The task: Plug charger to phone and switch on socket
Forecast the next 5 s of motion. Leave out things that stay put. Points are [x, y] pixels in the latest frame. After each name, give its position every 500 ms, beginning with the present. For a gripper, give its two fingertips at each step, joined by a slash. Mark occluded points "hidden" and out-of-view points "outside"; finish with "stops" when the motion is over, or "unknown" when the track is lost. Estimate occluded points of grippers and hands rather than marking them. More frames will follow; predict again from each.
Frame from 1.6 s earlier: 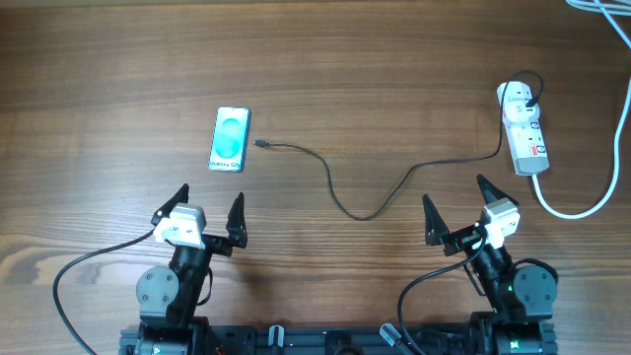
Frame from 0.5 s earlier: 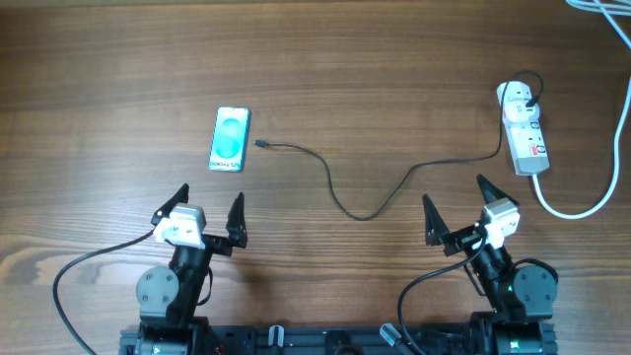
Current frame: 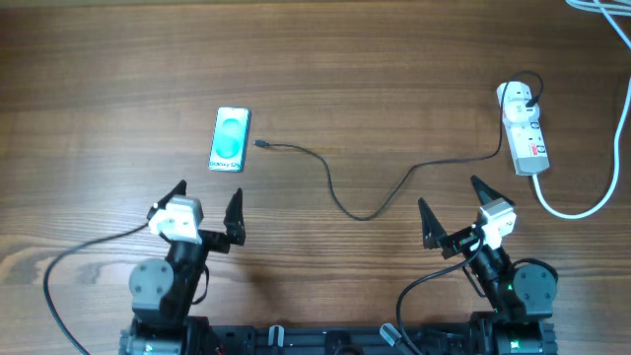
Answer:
blue-screen Galaxy phone: [230, 139] [230, 139] [230, 139] [230, 139] [230, 139] [229, 138] [229, 137] [231, 143] [241, 138] [266, 132] [286, 128]
robot's left gripper: [186, 182]/[238, 190] [185, 115]/[238, 117] [201, 118]/[248, 114] [206, 132]/[248, 131] [209, 136]/[249, 136] [212, 140]/[249, 141] [215, 140]/[246, 138] [219, 146]/[248, 142] [217, 133]/[244, 124] [256, 136]/[278, 120] [281, 143]/[295, 116]
robot's right gripper: [422, 199]/[470, 177] [425, 179]/[473, 163] [416, 150]/[457, 157] [416, 150]/[457, 159] stops

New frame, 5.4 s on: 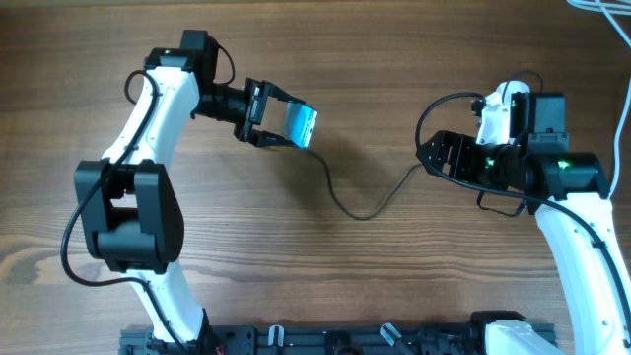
blue-screen Galaxy phone: [298, 123] [301, 111] [300, 109] [300, 109] [300, 110] [299, 114] [299, 123] [305, 125] [307, 127] [311, 128] [323, 118]
robot's left gripper: [294, 137]/[302, 105] [297, 128]/[301, 94] [297, 126]/[300, 92] [297, 126]/[300, 92] [296, 126]/[300, 92] [295, 128]/[299, 95] [296, 136]/[304, 105] [302, 139]/[312, 109] stops
robot's right gripper: [419, 151]/[461, 161] [419, 151]/[461, 161] [419, 151]/[461, 161] [419, 151]/[461, 161] [419, 151]/[461, 161] [418, 149]/[460, 161] [378, 132]/[412, 138] [319, 132]/[338, 137] [305, 129]/[317, 132] [310, 131]/[313, 132] [312, 131]/[313, 132]

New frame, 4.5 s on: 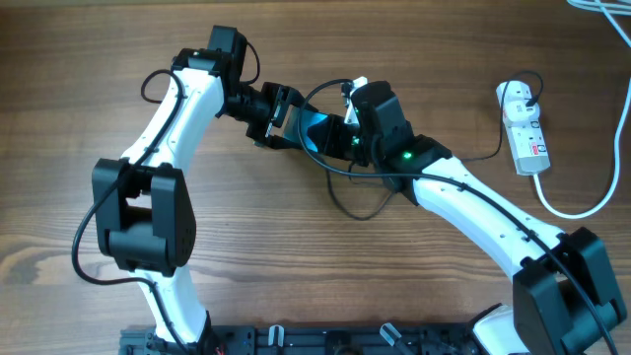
blue-screen Galaxy phone: [311, 128] [323, 118] [335, 107] [334, 85] [309, 79] [300, 74] [301, 72] [280, 68] [227, 62] [193, 60] [181, 59]
robot's left gripper: [304, 143]/[315, 114] [303, 144]/[316, 112] [293, 140]/[311, 94] [281, 109]/[292, 67] [291, 87]/[295, 50] [299, 79]/[301, 60] [301, 67]/[301, 66] [294, 60]/[294, 58] [223, 61]/[222, 60] [186, 56]/[186, 55] [181, 56]/[180, 55]
robot's right gripper: [310, 131]/[313, 132] [312, 131]/[313, 132] [323, 123]/[324, 123] [341, 86]/[342, 87] [305, 74]/[305, 75] [301, 72]/[301, 74] [303, 72]/[303, 74] [295, 62]/[294, 89] [327, 100]/[343, 124] [306, 107]/[332, 103] [270, 135]/[287, 119]

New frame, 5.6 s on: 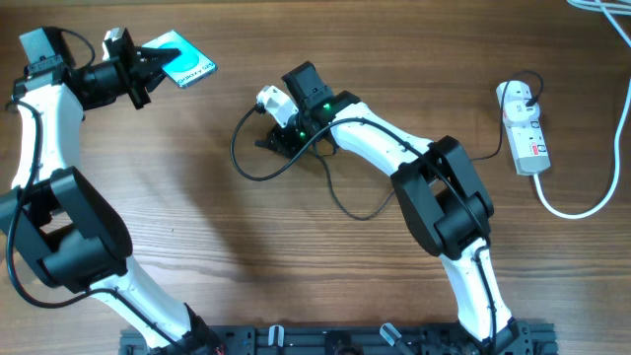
blue-screen Galaxy phone: [179, 59] [179, 59] [185, 59] [214, 61] [254, 67] [259, 67] [265, 64] stops
black charger cable: [406, 176] [406, 176] [403, 175] [403, 161] stops
robot's left gripper: [181, 57]/[180, 55] [181, 57]/[180, 56] [185, 57]/[184, 56] [217, 57]/[216, 56] [256, 63]/[256, 62] [259, 62]/[259, 60] [267, 61]/[267, 60] stops
robot's right gripper: [267, 145]/[275, 135] [265, 149]/[269, 144] [267, 131]/[267, 131] [290, 91]/[291, 91] [292, 119]/[292, 119] [290, 113]/[290, 113] [291, 111]/[291, 111] [290, 107]/[291, 107] stops

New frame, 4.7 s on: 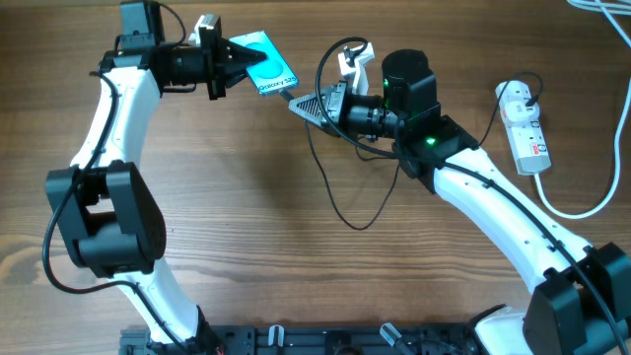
blue-screen Galaxy phone: [263, 63] [265, 64] [267, 64] [275, 66] [277, 82] [275, 105] [277, 123] [285, 132] stops
black charger cable: [402, 162] [402, 162] [402, 162] [401, 155] [399, 156] [397, 165] [398, 172] stops
robot's left gripper: [265, 60]/[265, 59] [267, 62]/[267, 60] [271, 62]/[271, 61] [272, 61]/[272, 59] [282, 64]/[282, 63] [271, 109]/[272, 109] [275, 120]/[276, 120] [289, 132]/[290, 132] [286, 132]/[287, 132] [287, 131]/[288, 130] [272, 143]/[286, 133]
robot's right gripper: [292, 105]/[293, 105] [293, 104]/[294, 105] [291, 106]/[291, 106] [291, 105]/[292, 106] [293, 87]/[305, 97] [320, 105]/[339, 115] [329, 120]/[351, 129] [327, 125]/[350, 133] stops

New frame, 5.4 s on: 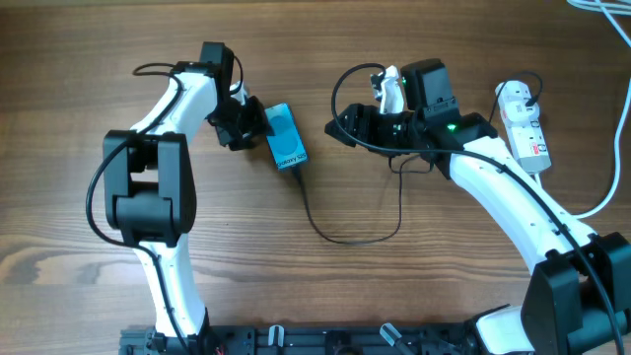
robot's left gripper: [256, 145]/[274, 135] [187, 93]/[233, 74] [181, 92]/[232, 72] stops
robot's right gripper: [327, 129]/[353, 137] [385, 116]/[417, 125] [563, 97]/[587, 118] [574, 118]/[574, 118] [546, 127]/[546, 127] [541, 122]/[541, 123] [538, 125]/[538, 125] [530, 123]/[530, 123] stops

